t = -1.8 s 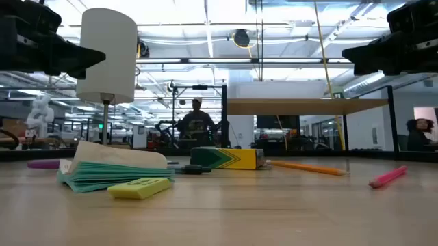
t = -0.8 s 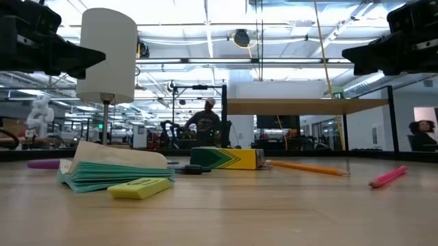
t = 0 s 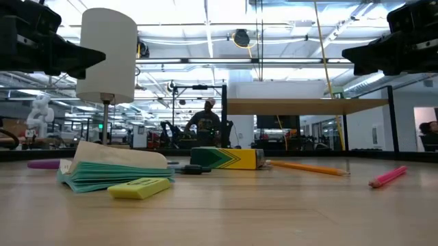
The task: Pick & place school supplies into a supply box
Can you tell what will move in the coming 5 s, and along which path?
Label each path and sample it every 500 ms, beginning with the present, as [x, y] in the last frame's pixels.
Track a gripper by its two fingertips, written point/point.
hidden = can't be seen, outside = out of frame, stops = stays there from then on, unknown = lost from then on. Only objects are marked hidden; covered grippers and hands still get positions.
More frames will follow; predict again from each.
robot's left gripper: [105, 57]/[103, 56] [105, 57]/[103, 56] [105, 57]/[103, 56] [105, 57]/[103, 56] [105, 50]/[104, 49] [105, 25]/[105, 25] outside outside outside outside [135, 6]/[137, 5]
robot's right gripper: [345, 61]/[345, 61] [345, 61]/[345, 61] [345, 61]/[345, 61] [345, 61]/[345, 61] [345, 61]/[345, 61] [345, 59]/[345, 59] [344, 48]/[344, 48] [344, 40]/[344, 40] [344, 34]/[344, 34] [337, 5]/[337, 5] outside

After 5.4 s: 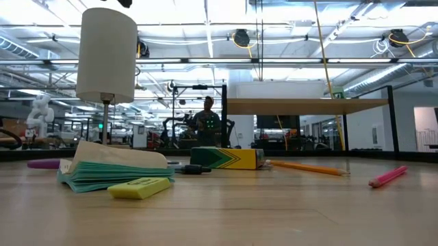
robot's left gripper: [127, 8]/[128, 6] [107, 33]/[115, 28] [59, 99]/[65, 99] [78, 133]/[89, 133] [83, 142]/[95, 143] [84, 154]/[96, 154] [78, 154]/[89, 155] [89, 154]/[100, 156] [79, 156]/[89, 158] [64, 175]/[73, 178] [72, 177]/[75, 178]

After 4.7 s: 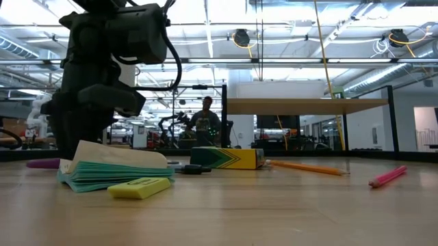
purple-handled scissors: [94, 164] [94, 163] [100, 154] [110, 112] [126, 63] [157, 34] [181, 13] [200, 13] [220, 12] [222, 16] [225, 20]
robot's left gripper: [68, 176]/[75, 179] [70, 175]/[74, 177] [77, 156]/[80, 157] [88, 110]/[89, 109] [103, 61]/[103, 58] [144, 32]/[147, 28] [170, 17]/[173, 12] [197, 20]/[200, 16] [222, 16]/[224, 13] [225, 30]/[228, 29] [219, 33]/[222, 33]
robot's right gripper: outside outside outside outside outside outside outside outside outside outside outside/[272, 7]

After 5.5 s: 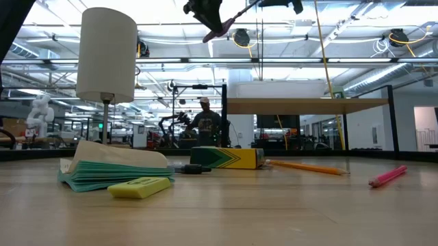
purple-handled scissors: [228, 23] [233, 26] [238, 28] [253, 26] [267, 30] [271, 51] [274, 71] [279, 78] [282, 83] hidden hidden
robot's left gripper: [219, 33]/[222, 33] [219, 33]/[221, 33] [217, 33]/[223, 33] [213, 35]/[224, 33] [212, 37]/[221, 36] [211, 37]/[221, 35] [212, 37]/[221, 35] [213, 36]/[223, 34] stops
robot's right gripper: outside/[261, 7] outside/[257, 0] [258, 1]/[258, 1] [284, 3]/[284, 3] outside [295, 37]/[295, 37] [295, 56]/[295, 56] [297, 59]/[297, 60] [298, 66]/[304, 73] [299, 64]/[310, 78] [304, 43]/[313, 60]

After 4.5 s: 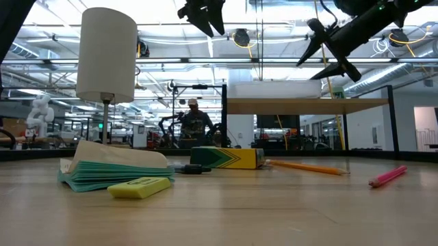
robot's left gripper: [213, 36]/[223, 34] [215, 37]/[226, 33] [218, 37]/[229, 29] [224, 22]/[238, 8] outside [161, 37]/[152, 11] [136, 99]/[117, 88] [131, 140]/[114, 139] [119, 165]/[103, 168] [121, 172]/[103, 176] [127, 172]/[120, 173]
robot's right gripper: [299, 64]/[310, 78] [304, 43]/[313, 60] [311, 14]/[316, 33] outside outside outside outside outside outside outside outside

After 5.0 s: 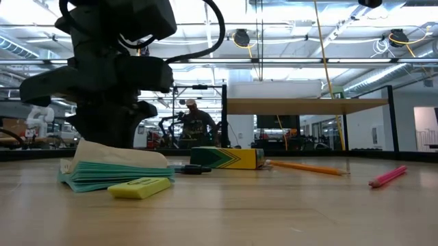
gray marker with black cap: [160, 169] [163, 168] [170, 153] [181, 96] [192, 38] hidden hidden hidden hidden hidden hidden
robot's left gripper: [127, 172]/[120, 173] [129, 171]/[125, 172] [133, 156]/[130, 156] [160, 96]/[159, 93] [177, 48]/[177, 44] [198, 0]/outside outside outside outside outside outside

